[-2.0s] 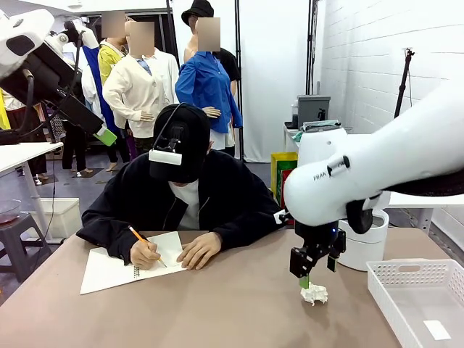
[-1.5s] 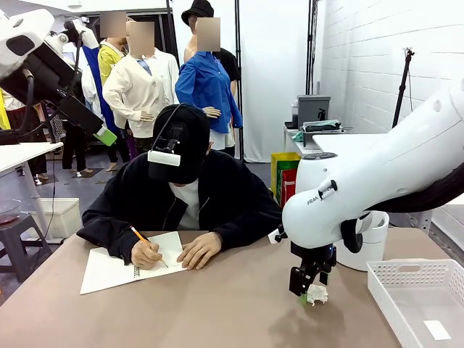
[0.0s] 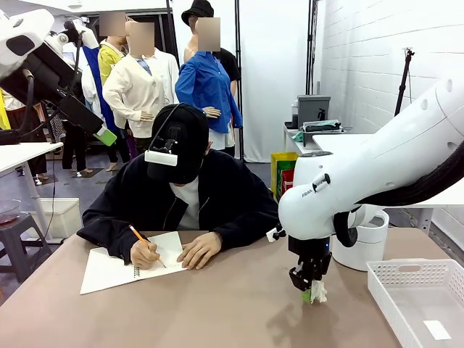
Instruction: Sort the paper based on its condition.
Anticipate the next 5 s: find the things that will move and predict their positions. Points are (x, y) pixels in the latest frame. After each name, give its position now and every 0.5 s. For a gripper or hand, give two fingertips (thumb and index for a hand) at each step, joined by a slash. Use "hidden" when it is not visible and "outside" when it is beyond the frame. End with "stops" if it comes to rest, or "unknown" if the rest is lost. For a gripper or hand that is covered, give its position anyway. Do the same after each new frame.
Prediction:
crumpled white paper: (315, 292) (314, 248) (325, 214) (343, 188) (353, 184) (359, 196) (360, 200) (357, 212) (356, 221) stops
orange pencil: (148, 246) (147, 247) (146, 247) (145, 247) (141, 247) stops
hand on the left: (154, 250)/(159, 257) (153, 251)/(158, 258) (153, 251)/(157, 258) (152, 251)/(156, 258) (148, 250)/(153, 257) (142, 250)/(149, 255) stops
robot's right gripper: (315, 294)/(306, 301) (307, 264)/(304, 265) (318, 202)/(314, 204) (342, 179)/(338, 179) (358, 203)/(354, 203) (359, 205)/(354, 205) (360, 205)/(352, 205) (370, 199)/(345, 201) (375, 201)/(341, 204) (351, 196)/(322, 201) (351, 196)/(323, 203)

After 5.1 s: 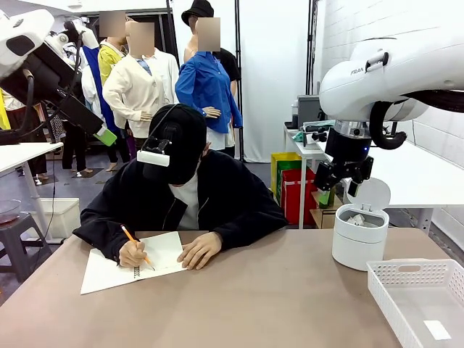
robot's right gripper: (351, 197)/(323, 203) (351, 196)/(323, 203) (331, 173)/(303, 177) (300, 136)/(275, 142) (280, 117)/(255, 121) (271, 115)/(250, 117) stops

